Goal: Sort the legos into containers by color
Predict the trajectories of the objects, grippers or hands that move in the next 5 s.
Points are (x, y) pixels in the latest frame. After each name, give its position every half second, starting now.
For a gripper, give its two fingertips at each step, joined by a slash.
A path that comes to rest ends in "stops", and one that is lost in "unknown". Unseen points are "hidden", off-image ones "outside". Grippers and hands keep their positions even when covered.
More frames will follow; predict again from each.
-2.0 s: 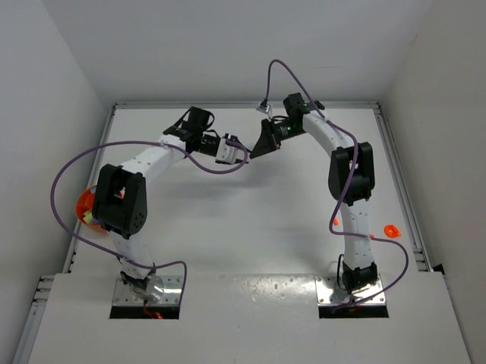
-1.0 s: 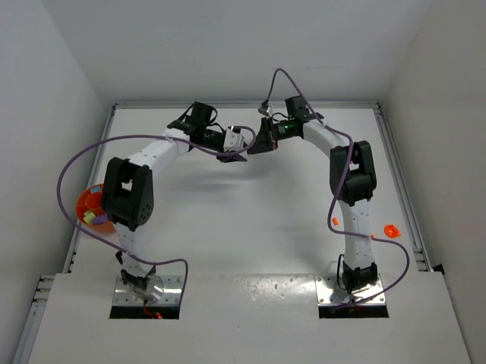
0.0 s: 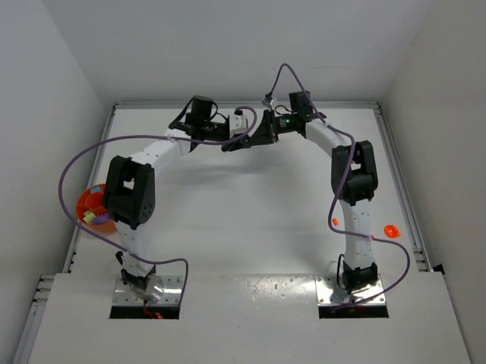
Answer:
small orange lego brick: hidden hidden hidden (263, 196) (275, 212) (275, 214) (276, 215) hidden hidden hidden hidden
robot's left gripper: (253, 141)/(253, 147) (253, 139)/(253, 144) (253, 137)/(253, 146) (255, 140)/(256, 151) (252, 157)/(253, 178) (261, 193)/(256, 214) (272, 212)/(269, 220) (276, 214)/(272, 222) (280, 209)/(276, 218) (280, 214)/(276, 220) (281, 218)/(278, 223)
robot's right gripper: (246, 144)/(246, 144) (246, 140)/(246, 142) (249, 138)/(250, 139) (251, 137)/(251, 140) (295, 139)/(304, 139) (328, 173)/(339, 171) (342, 173)/(351, 172) (344, 165)/(353, 165) stops

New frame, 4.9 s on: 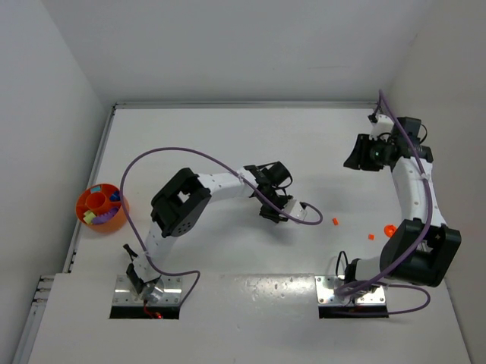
robot's left gripper: (281, 218)/(278, 223) (279, 221)/(278, 222) (280, 207)/(275, 221) (278, 209)/(274, 221) (275, 213)/(272, 223) (276, 215)/(274, 218) (257, 186)/(257, 189) (170, 146)/(173, 148) (105, 183)/(109, 183) (100, 199)/(104, 199) (95, 200)/(99, 199)
robot's right gripper: (345, 164)/(353, 165) (344, 164)/(352, 165) (340, 166)/(347, 167) (340, 165)/(347, 166) (340, 165)/(347, 166) (340, 165)/(347, 166) (337, 160)/(343, 161) (314, 143)/(322, 143) (298, 151)/(305, 150) (294, 156)/(301, 155) (292, 158)/(299, 156)

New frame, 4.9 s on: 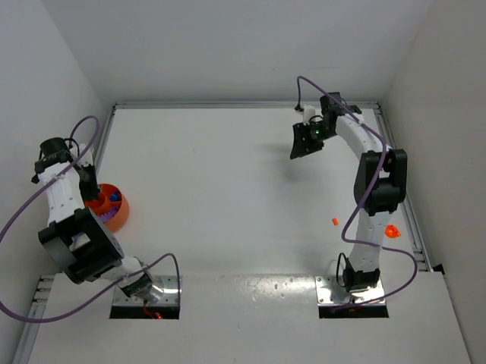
small orange lego brick: (335, 221) (335, 221) (335, 221) (335, 221) (335, 221) (335, 221) (335, 222) (337, 222) (337, 222) hidden (273, 168)
robot's left gripper: (95, 199)/(99, 198) (90, 192)/(110, 189) (99, 152)/(122, 153) (174, 119)/(196, 128) (211, 129)/(230, 144) (202, 127)/(222, 140) (199, 129)/(220, 142) (197, 131)/(218, 144) (199, 143)/(219, 154) (220, 143)/(231, 159) (243, 153)/(244, 170)
robot's right gripper: (292, 158)/(299, 156) (297, 161)/(303, 159) (311, 176)/(316, 174) (343, 204)/(347, 202) (335, 220)/(342, 216) (334, 220)/(340, 217) (333, 225)/(340, 222) (335, 224)/(339, 222) (329, 218)/(331, 217) (283, 172)/(284, 171) (273, 172)/(273, 171)

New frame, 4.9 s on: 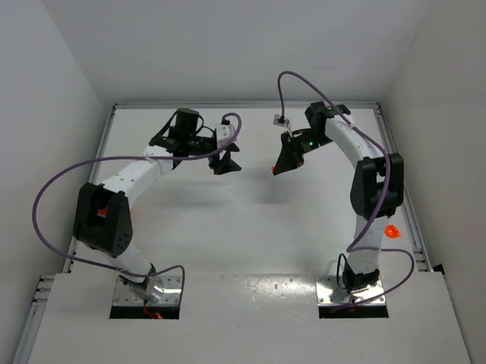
small orange lego brick: (274, 168) (268, 167) (264, 170) (262, 171) (260, 172) (259, 171) (258, 169) (255, 170) (237, 172) (199, 165) (144, 165)
robot's left gripper: (240, 151)/(242, 169) (252, 159)/(250, 172) (260, 161)/(256, 174) (264, 165)/(259, 178) (264, 169)/(260, 176) (262, 173)/(260, 176) (260, 169)/(259, 170) (258, 174)/(257, 175) (241, 182)/(241, 183) (198, 159)/(198, 160) (132, 163)/(133, 164)
robot's right gripper: (273, 173)/(274, 172) (268, 172)/(268, 171) (265, 175)/(264, 174) (263, 176)/(262, 175) (261, 176)/(261, 176) (260, 177)/(260, 176) (258, 171)/(258, 170) (255, 168)/(256, 167) (269, 167)/(273, 163) (279, 167)/(284, 162) (279, 165)/(285, 159)

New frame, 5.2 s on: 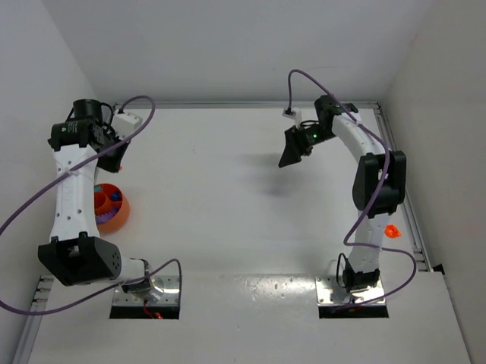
robot's left gripper: (118, 169)/(119, 170) (102, 199)/(103, 199) (94, 210)/(95, 210) (93, 206)/(94, 206) (91, 199)/(97, 200) (90, 173)/(103, 175) (156, 115)/(179, 128) (196, 109)/(211, 122) (207, 113)/(221, 130) (216, 117)/(228, 136) (215, 119)/(227, 138)
robot's right gripper: (280, 166)/(286, 160) (279, 168)/(287, 162) (278, 171)/(286, 165) (278, 173)/(286, 168) (278, 173)/(287, 168) (285, 174)/(295, 167) (333, 188)/(350, 177) (352, 206)/(361, 201) (358, 232)/(366, 230) (370, 246)/(379, 245) (372, 241)/(381, 241)

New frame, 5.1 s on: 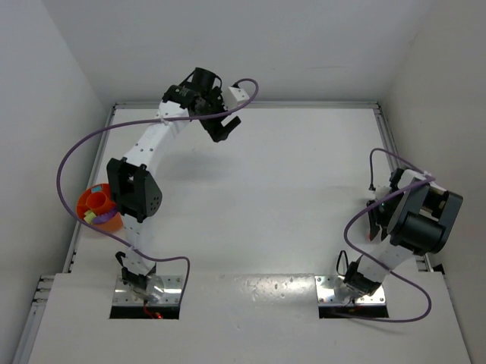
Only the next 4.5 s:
small square orange lego: (371, 237) (371, 237) (371, 237) (371, 237) (371, 237) (371, 237) hidden hidden (263, 167) (251, 174)
robot's left gripper: (215, 119)/(227, 138) (216, 119)/(228, 139) (216, 120)/(228, 140) (216, 120)/(228, 140) (216, 120)/(228, 140) (217, 124)/(228, 145) (214, 127)/(226, 147) (218, 142)/(226, 161) (231, 152)/(231, 174) (240, 164)/(235, 175)
robot's right gripper: (371, 239)/(381, 240) (368, 239)/(376, 239) (368, 239)/(376, 239) (366, 239)/(372, 239) (366, 239)/(372, 239) (367, 239)/(371, 239) (349, 218)/(352, 218) (297, 167)/(298, 166) (258, 175)/(258, 174) (250, 179)/(250, 178)

